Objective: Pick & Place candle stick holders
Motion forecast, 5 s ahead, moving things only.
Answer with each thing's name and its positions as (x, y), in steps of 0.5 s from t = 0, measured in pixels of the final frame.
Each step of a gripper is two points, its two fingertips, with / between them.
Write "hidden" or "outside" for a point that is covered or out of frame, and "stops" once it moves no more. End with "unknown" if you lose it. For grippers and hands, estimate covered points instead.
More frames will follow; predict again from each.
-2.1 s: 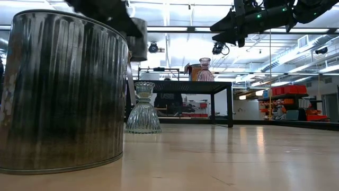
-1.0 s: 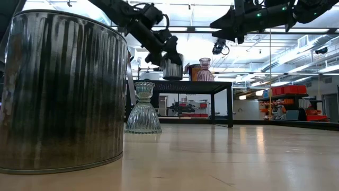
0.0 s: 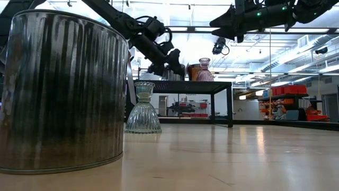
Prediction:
left gripper: (184, 74)/(172, 75) (186, 73)/(174, 75) (186, 73)/(173, 75) (187, 72)/(175, 74) (189, 70)/(176, 73) (190, 69)/(177, 72) (191, 67)/(178, 71) (190, 59)/(178, 65) (182, 40)/(175, 49) (172, 22)/(169, 37) (157, 26)/(155, 41)
right gripper: (209, 24)/(211, 33) (209, 24)/(211, 33) (209, 24)/(211, 33) (209, 24)/(211, 33) (209, 24)/(211, 33) (209, 24)/(211, 33) (209, 25)/(211, 34) (209, 25)/(211, 34) (209, 27)/(211, 35) (211, 20)/(209, 32) (207, 11)/(209, 12)

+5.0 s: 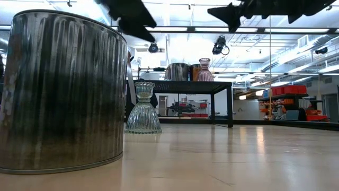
pale green glass candlestick holder: (144, 109) (144, 109) (144, 109) (144, 109) (144, 109) (144, 109) (144, 109) (145, 106) (151, 81) (164, 45) (174, 43)
left gripper: (157, 26)/(155, 41) (124, 42)/(119, 58) (119, 62)/(111, 76) (132, 73)/(120, 89) (147, 81)/(136, 98) (154, 89)/(148, 102) (155, 96)/(156, 104) (157, 98)/(162, 102) (162, 72)/(165, 75) (173, 36)/(172, 38) (184, 38)/(178, 39)
right gripper: (207, 11)/(209, 12) (212, 2)/(214, 2) (213, 5)/(214, 6) (214, 13)/(222, 1) (213, 14)/(222, 0) (213, 14)/(221, 0) (213, 14)/(221, 0) (213, 14)/(221, 0) (213, 13)/(218, 5) (213, 11)/(213, 13) (212, 9)/(213, 11)

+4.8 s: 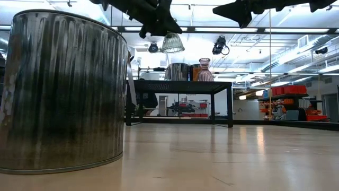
pale green glass candlestick holder: (172, 37) (176, 51) (181, 65) (180, 67) (181, 64) (183, 69) stops
left gripper: (182, 32)/(177, 33) (187, 46)/(180, 48) (192, 61)/(184, 63) (191, 59)/(180, 62) (191, 57)/(181, 59) (192, 64)/(182, 66) (192, 65)/(181, 68) (192, 64)/(181, 67) (194, 64)/(181, 68) (178, 53)/(167, 60) (150, 37)/(144, 47)

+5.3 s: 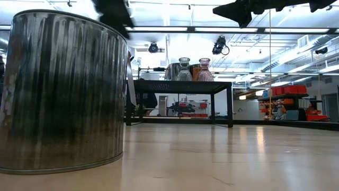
pink glass candlestick holder: hidden hidden hidden hidden hidden hidden hidden hidden hidden (148, 47) (154, 57)
left gripper: (134, 27)/(130, 39) (60, 38)/(50, 51) (42, 66)/(28, 76) (54, 86)/(36, 93) (57, 95)/(41, 99) (58, 100)/(45, 103) (57, 100)/(47, 103) (73, 80)/(64, 83) (100, 48)/(91, 51) (137, 39)/(127, 42) (160, 53)/(151, 55)

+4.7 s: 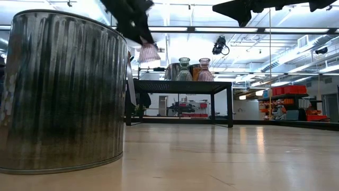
pink glass candlestick holder: (148, 47) (159, 64) (158, 65) (156, 67) (159, 65) (163, 71) stops
left gripper: (154, 42)/(145, 45) (165, 59)/(156, 62) (164, 60)/(155, 63) (164, 60)/(154, 63) (167, 58)/(156, 60) (171, 68)/(160, 68) (170, 67)/(159, 67) (169, 67)/(159, 67) (169, 65)/(158, 67) (159, 54)/(146, 57) (136, 31)/(119, 35)

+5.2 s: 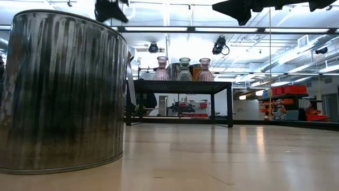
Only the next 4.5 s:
left gripper: (128, 22)/(108, 25) outside outside outside outside outside outside (110, 18)/(52, 26) (114, 14)/(39, 36) (121, 16)/(33, 50)

